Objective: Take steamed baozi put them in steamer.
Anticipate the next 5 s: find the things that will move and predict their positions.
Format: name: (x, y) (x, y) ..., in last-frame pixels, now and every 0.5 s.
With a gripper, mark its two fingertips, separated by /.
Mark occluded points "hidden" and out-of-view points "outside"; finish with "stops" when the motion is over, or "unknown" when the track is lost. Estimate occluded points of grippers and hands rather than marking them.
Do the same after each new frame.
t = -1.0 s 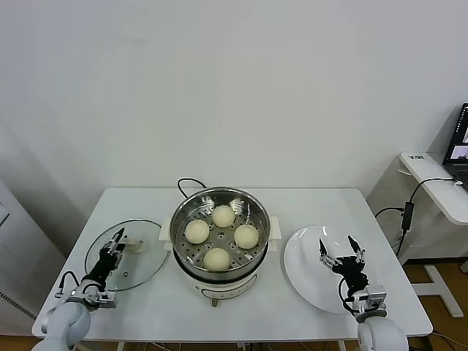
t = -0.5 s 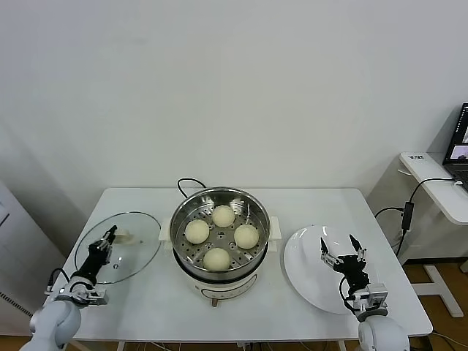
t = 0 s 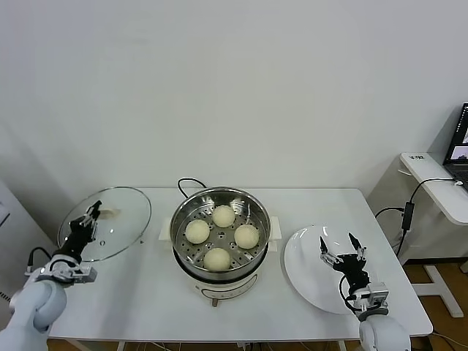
glass steamer lid: (105, 223) (136, 210) (165, 206) (191, 213) (210, 219) (218, 224) stops
robot's left gripper: (99, 205)/(99, 206) (123, 179)/(124, 181) (158, 179)/(158, 181) (184, 188)/(184, 189) (207, 191)/(207, 193) (215, 198)/(215, 200) (217, 204)/(217, 206) (212, 202)/(214, 211) (217, 198)/(230, 224) (157, 177)/(188, 192) (114, 213)/(142, 216)
robot's right gripper: (352, 235)/(325, 237) (357, 237)/(330, 239) (361, 238)/(333, 240) (362, 239)/(334, 241) (362, 241)/(334, 242) (361, 242)/(333, 243) (360, 242)/(333, 243) (360, 243)/(333, 244) (358, 242)/(331, 243) (357, 237)/(330, 238) (359, 238)/(332, 239)

